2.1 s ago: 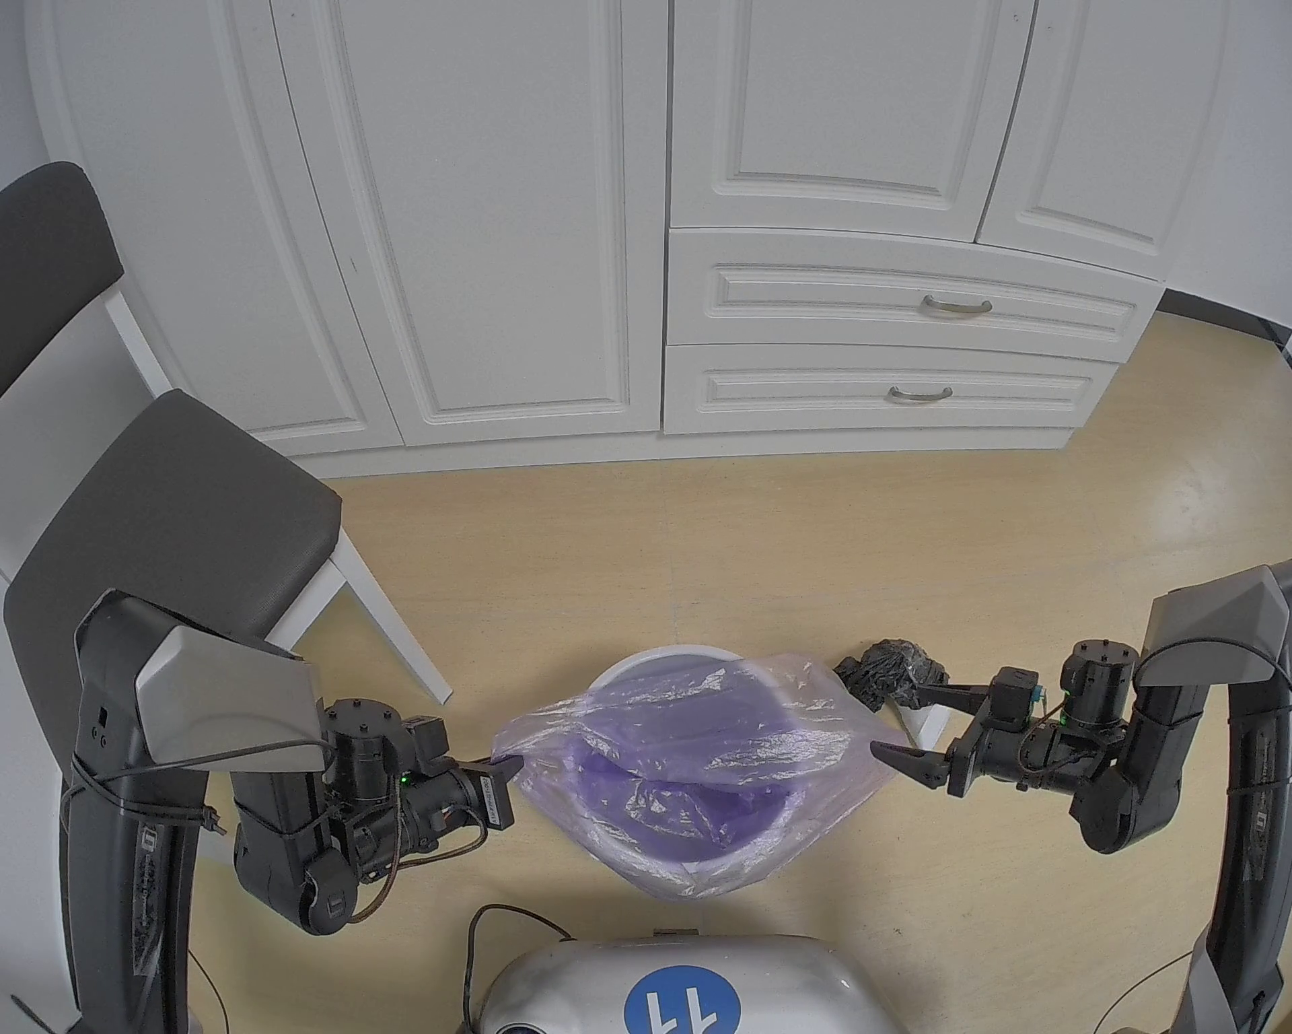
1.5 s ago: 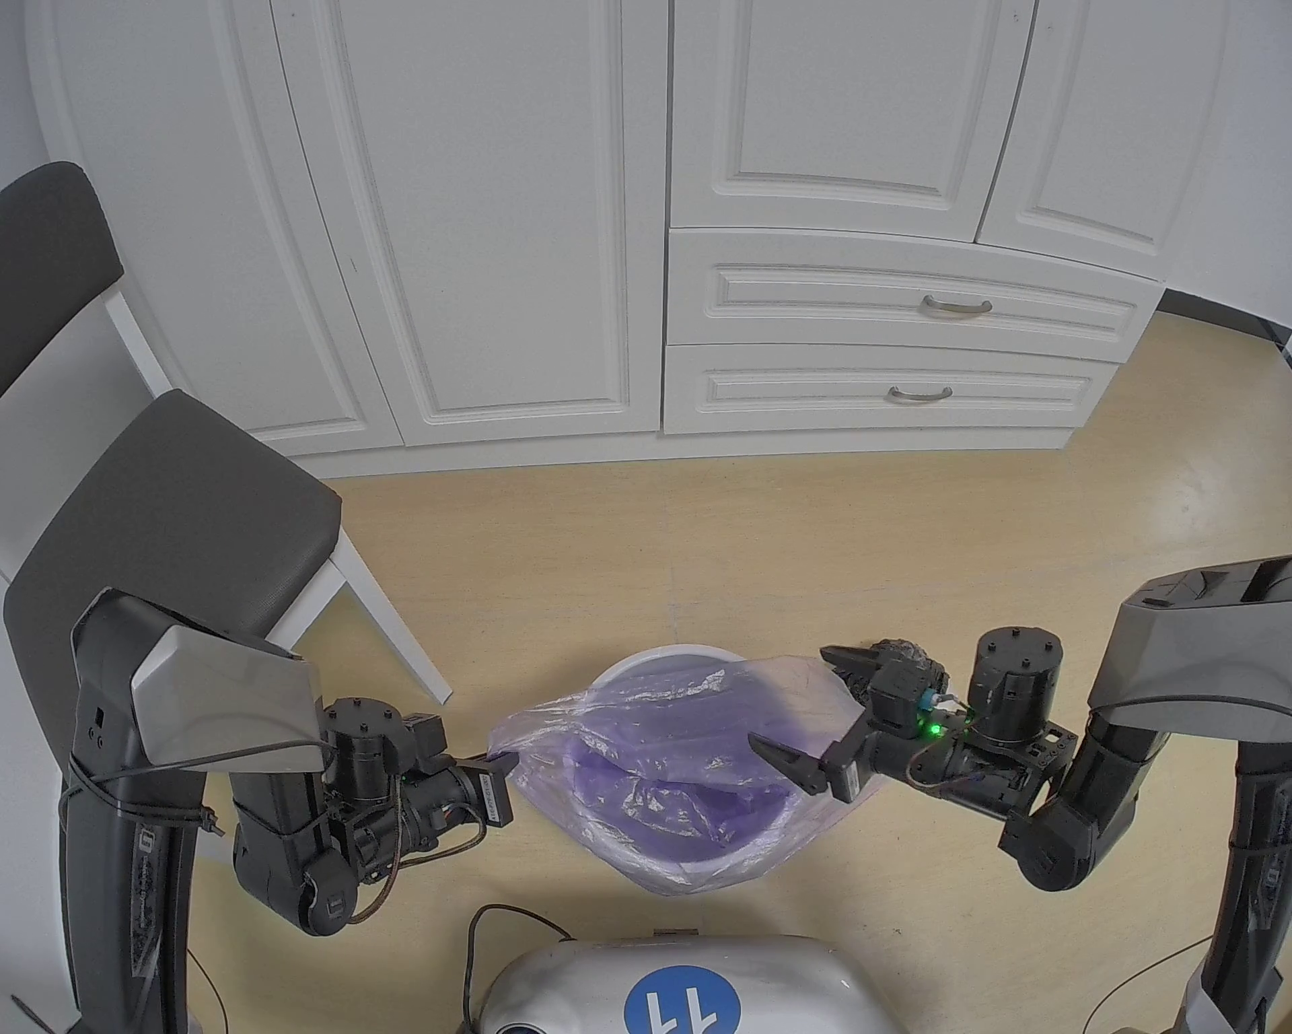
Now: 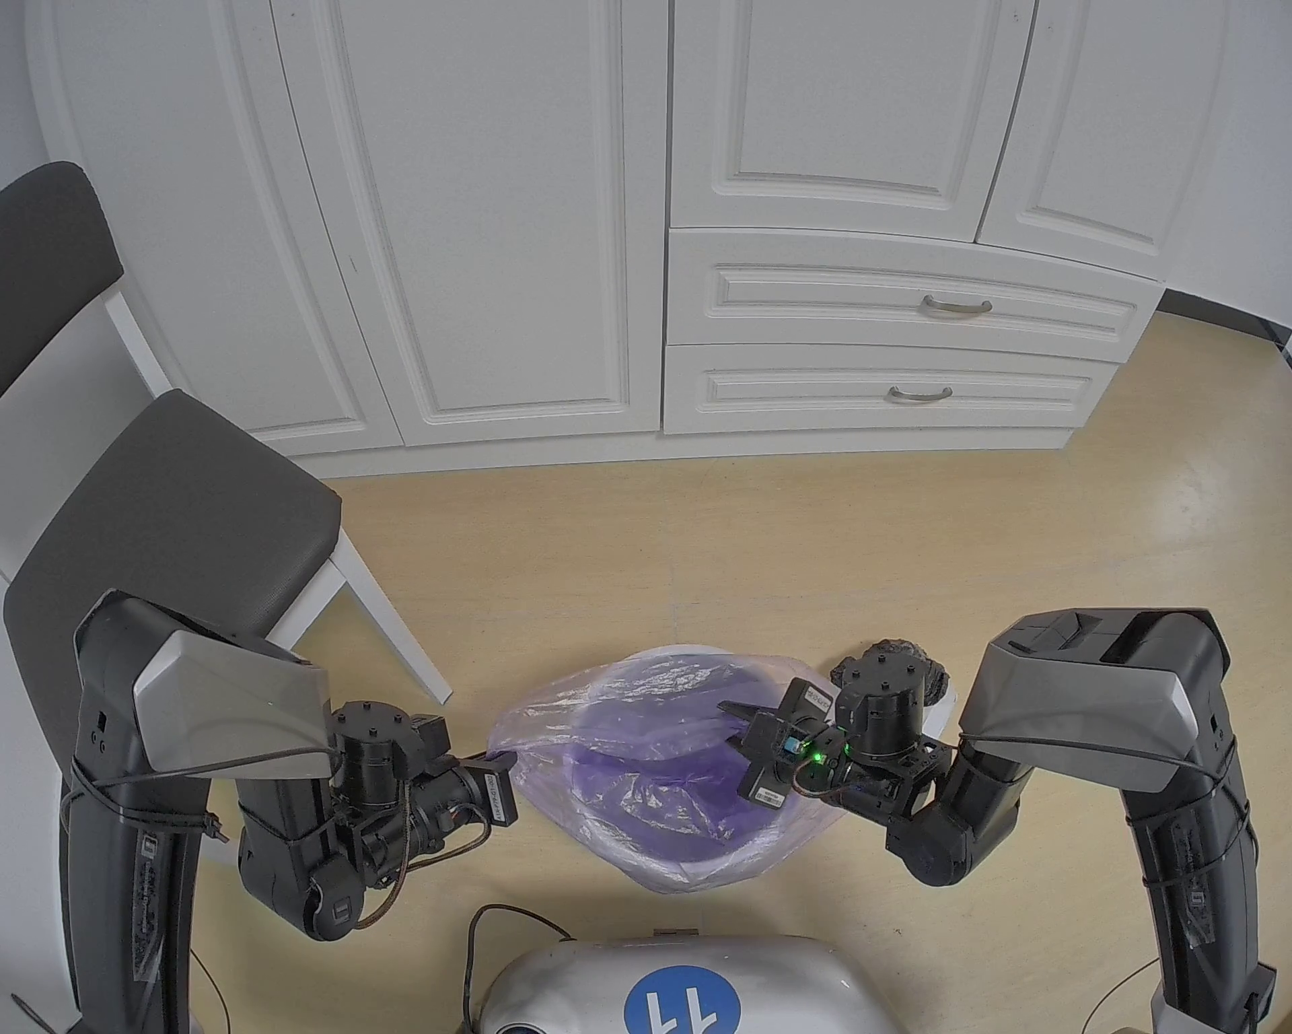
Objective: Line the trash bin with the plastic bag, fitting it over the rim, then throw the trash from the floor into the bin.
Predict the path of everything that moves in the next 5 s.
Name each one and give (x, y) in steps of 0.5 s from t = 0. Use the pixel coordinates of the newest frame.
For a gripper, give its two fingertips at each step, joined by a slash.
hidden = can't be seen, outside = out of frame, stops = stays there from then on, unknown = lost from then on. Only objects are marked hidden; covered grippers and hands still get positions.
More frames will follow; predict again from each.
robot's left gripper: (508, 758)/(513, 759) (472, 773)/(544, 782) (447, 778)/(522, 801) (433, 760)/(507, 788) (433, 715)/(514, 744) (443, 689)/(527, 718) (452, 685)/(539, 710) (489, 700)/(584, 706) (519, 667)/(609, 681) (493, 645)/(579, 653) (475, 661)/(555, 663)
robot's right gripper: (715, 721)/(721, 710) (715, 714)/(718, 710) (716, 624)/(719, 620) (688, 611)/(727, 583) (690, 645)/(761, 572) (716, 636)/(787, 567) (750, 691)/(822, 655) (770, 664)/(842, 641) (819, 674)/(889, 652) (806, 667)/(874, 661) (787, 666)/(854, 668)

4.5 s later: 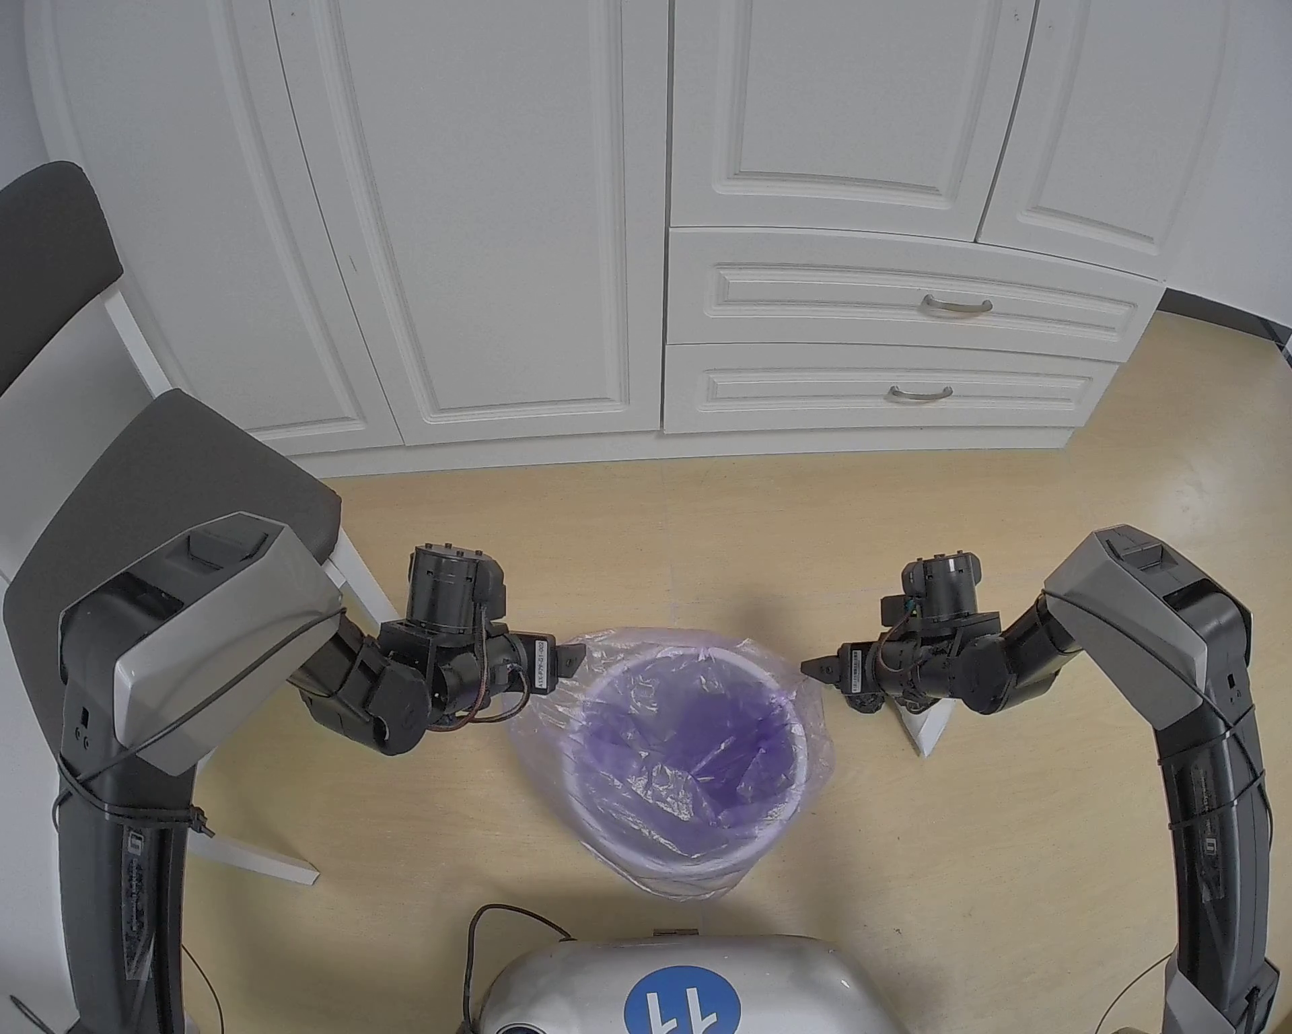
purple plastic bag: (674, 755) (674, 763) (682, 780) (681, 779) (680, 778) (657, 754) (653, 723) (664, 703) (664, 705) (663, 702) (662, 691)
white round trash bin: (684, 755) (684, 755) (684, 755) (684, 755) (684, 755) (657, 735) (652, 708) (660, 687) stops
robot's left gripper: (493, 645)/(579, 653) (475, 661)/(555, 663) (465, 718)/(544, 724) (452, 701)/(534, 702) (437, 686)/(524, 685) (432, 676)/(520, 673) (426, 677)/(513, 672) (428, 677)/(515, 669) (426, 686)/(514, 679) (430, 688)/(518, 682) (436, 688)/(525, 682)
robot's right gripper: (806, 667)/(874, 661) (787, 666)/(854, 668) (789, 690)/(855, 692) (825, 658)/(892, 647) (798, 803)/(855, 753) (762, 735)/(830, 714) (752, 648)/(818, 655) (776, 611)/(838, 629) (816, 713)/(874, 680) (754, 791)/(803, 727) (756, 742)/(760, 739)

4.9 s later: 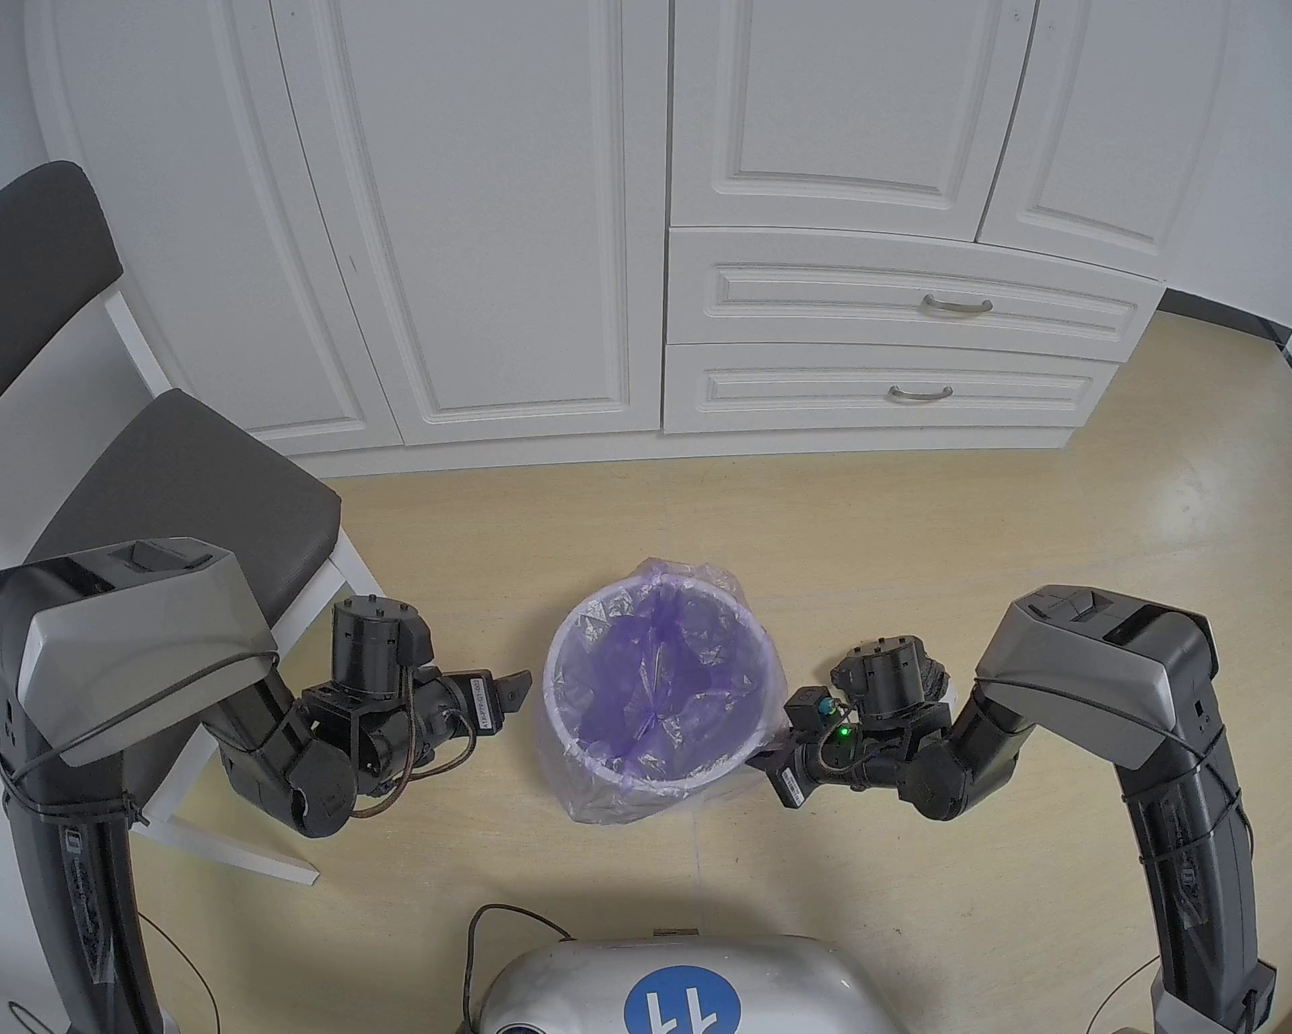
white round trash bin: (660, 687) (660, 687) (660, 687) (660, 687) (660, 687) (648, 688) (646, 689) (646, 689) (631, 694) stops
robot's left gripper: (437, 688)/(525, 682) (438, 685)/(527, 679) (443, 689)/(530, 682) (450, 687)/(535, 677) (429, 679)/(513, 666) (426, 675)/(510, 662) (425, 671)/(511, 658) (431, 666)/(517, 654) (438, 667)/(525, 656) (452, 676)/(541, 668) (453, 682)/(543, 676)
robot's right gripper: (747, 754)/(757, 743) (783, 683)/(786, 681) (784, 685)/(787, 683) (764, 686)/(767, 684) (756, 700)/(767, 693) (753, 704)/(798, 672) (796, 652)/(836, 627) (743, 671)/(791, 648) (761, 658)/(811, 637) (845, 658)/(894, 649) (886, 666)/(938, 649)

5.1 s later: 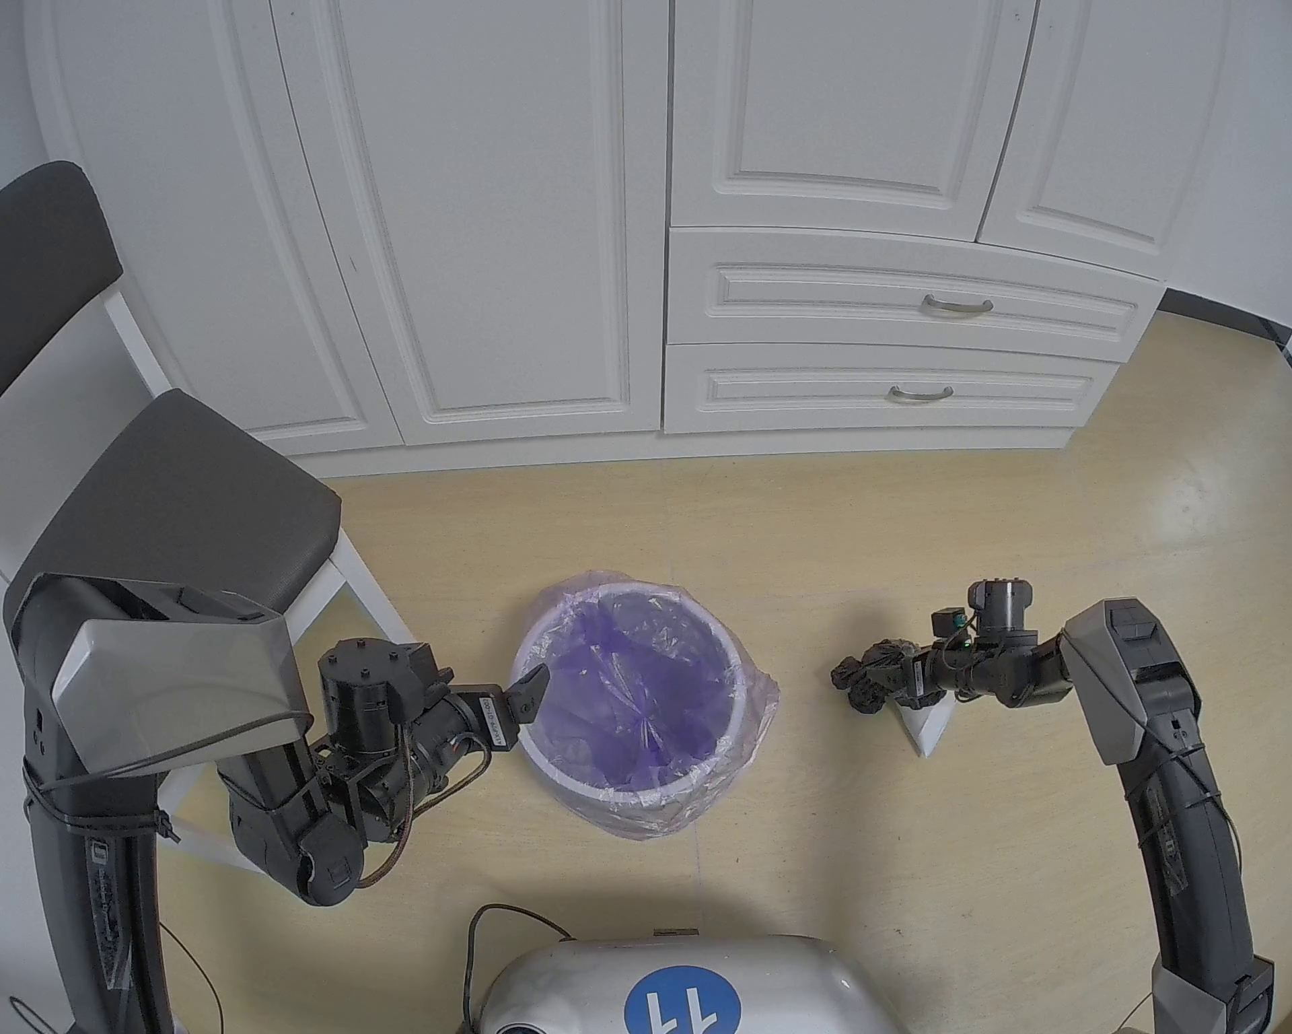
crumpled black plastic: (890, 677) (867, 682) (880, 662) (912, 606) (917, 534) (900, 490) (880, 460) (849, 459) (778, 487) (690, 570) (618, 637)
white paper tissue: (923, 713) (904, 720) (910, 703) (942, 655) (946, 602) (930, 570) (910, 547) (880, 548) (803, 574) (713, 647) (638, 705)
robot's left gripper: (452, 678)/(542, 675) (448, 676)/(540, 678) (443, 670)/(536, 672) (426, 647)/(522, 650) (396, 610)/(498, 616) (379, 584)/(483, 588) (359, 547)/(468, 554) (345, 528)/(455, 533) (332, 521)/(442, 525) (319, 516)/(428, 518) (314, 524)/(422, 527)
robot's right gripper: (881, 671)/(933, 652) (883, 694)/(924, 675) (912, 664)/(916, 662) (941, 612)/(945, 610) (958, 536)/(962, 534) (942, 519)/(947, 517) (925, 478)/(931, 477) (897, 483)/(903, 481) (809, 500)/(815, 499) (671, 619)/(676, 619) (653, 659)/(657, 659)

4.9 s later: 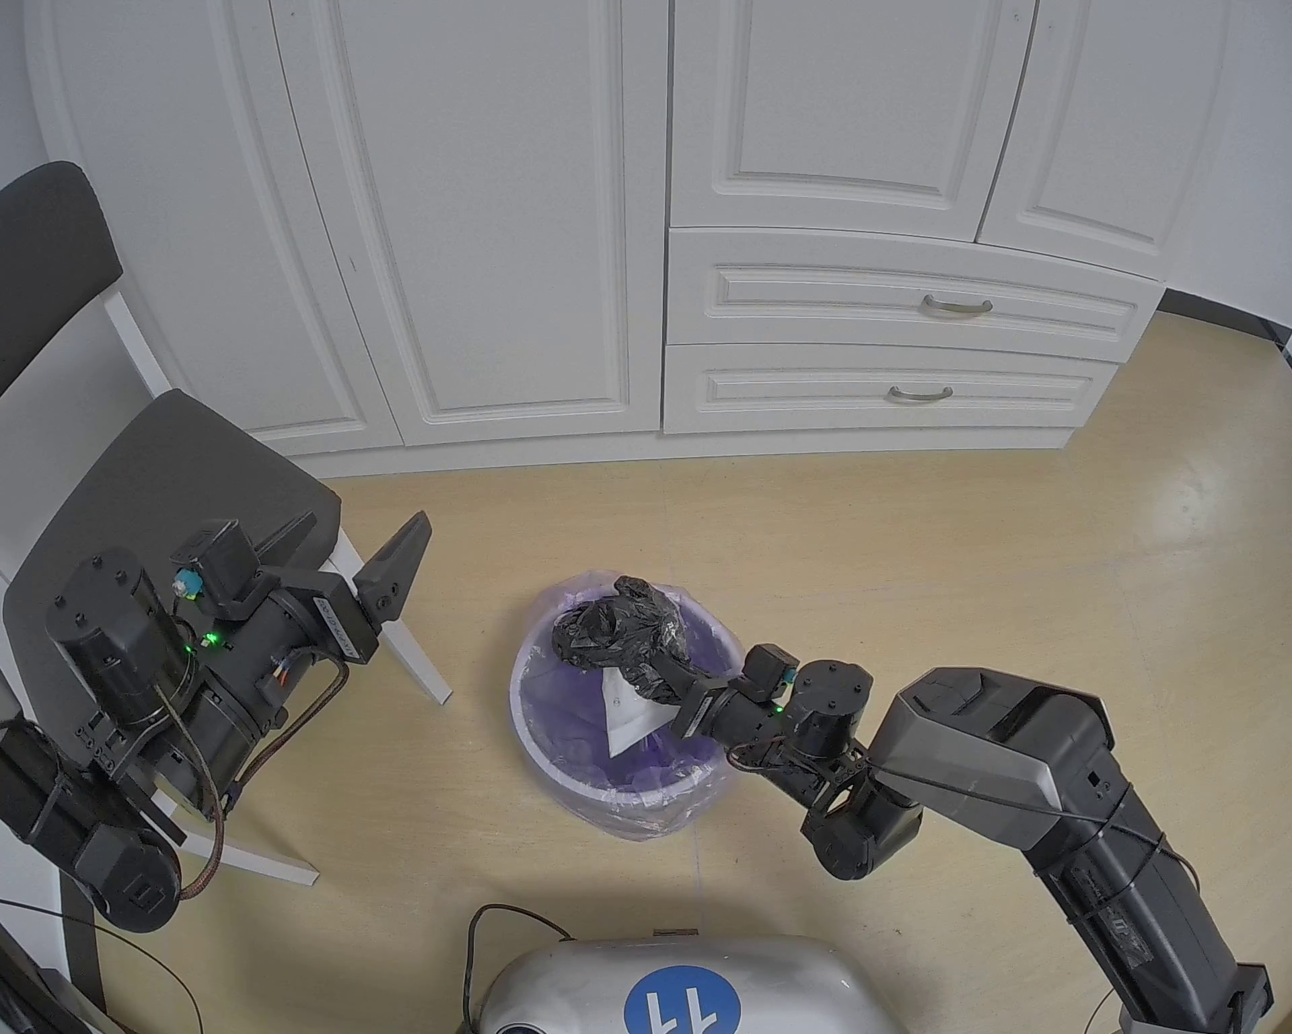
crumpled black plastic: (620, 636) (610, 639) (600, 641) (602, 634) (597, 641) (621, 676) (639, 694) stops
white paper tissue: (640, 705) (632, 706) (625, 708) (628, 700) (631, 706) (641, 724) (649, 731) stops
robot's left gripper: (314, 524)/(422, 527) (315, 523)/(423, 526) (317, 525)/(426, 529) (318, 525)/(426, 529) (318, 525)/(427, 529) (318, 525)/(427, 529) (321, 527)/(429, 532) (324, 531)/(432, 536) (331, 537)/(440, 544) (345, 551)/(454, 561) (355, 564)/(464, 575)
robot's right gripper: (654, 657)/(659, 657) (656, 661)/(661, 661) (633, 658)/(638, 657) (643, 642)/(648, 640) (637, 661)/(643, 659) (604, 676)/(676, 647) (607, 664)/(681, 631) (749, 618)/(815, 590) (769, 695)/(827, 671) (735, 686)/(793, 670) (735, 730)/(791, 714)

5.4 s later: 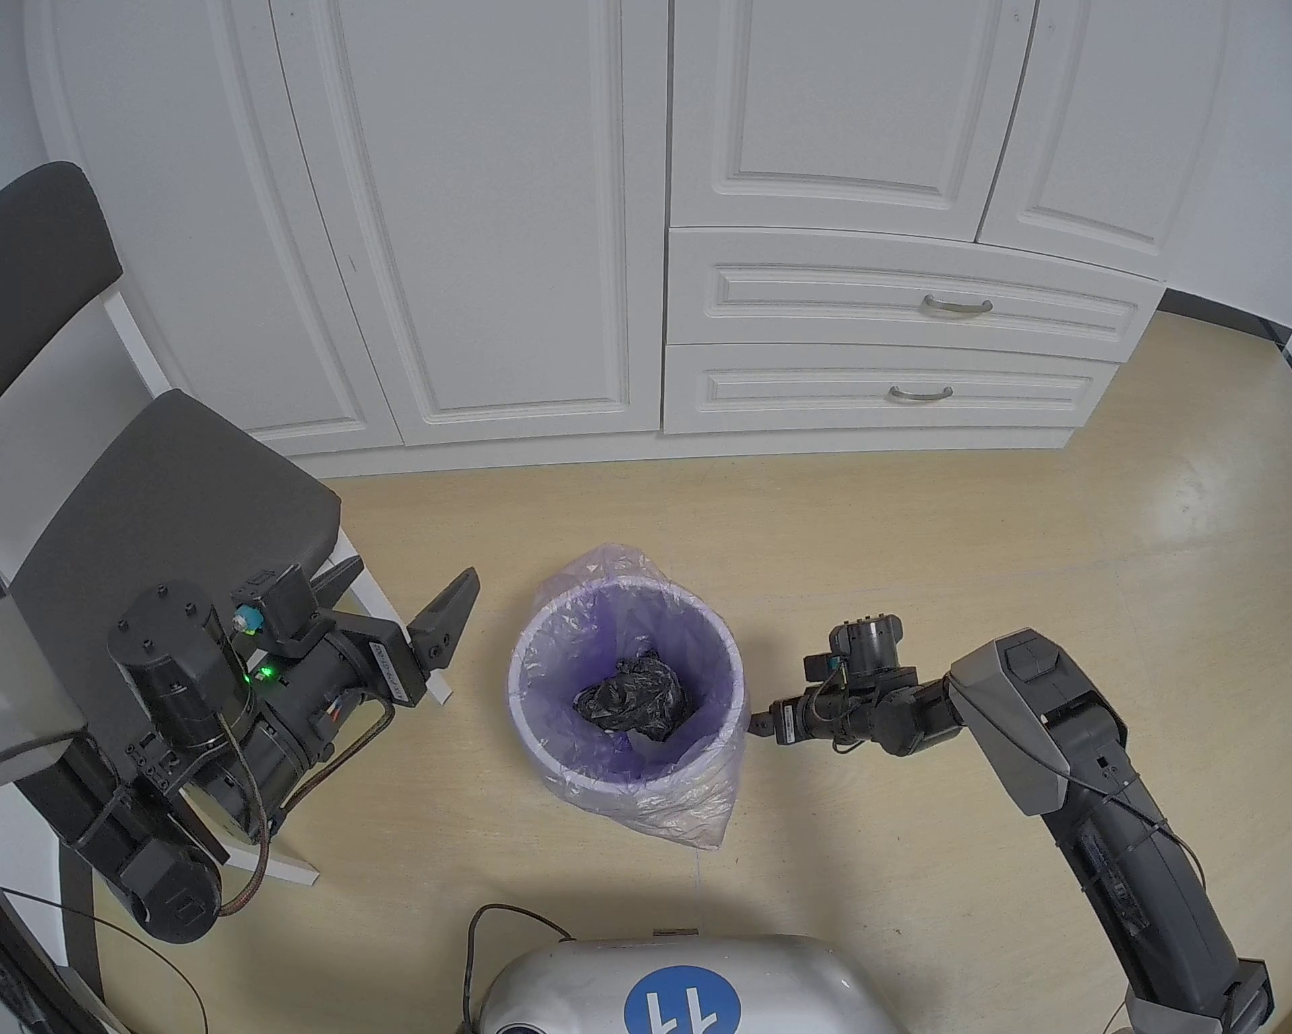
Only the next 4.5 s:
robot's left gripper: (362, 570)/(471, 582) (369, 574)/(480, 588) (355, 563)/(468, 578) (341, 550)/(457, 567) (276, 514)/(398, 523) (140, 516)/(258, 512) (17, 568)/(122, 559) outside/(50, 543) outside outside
robot's right gripper: (737, 719)/(794, 705) (804, 642)/(857, 650) (883, 631)/(936, 643) (966, 640)/(1024, 627) (1054, 551)/(1117, 553) (1077, 498)/(1146, 487) (1125, 527)/(1194, 507) (1185, 582)/(1253, 566) outside outside

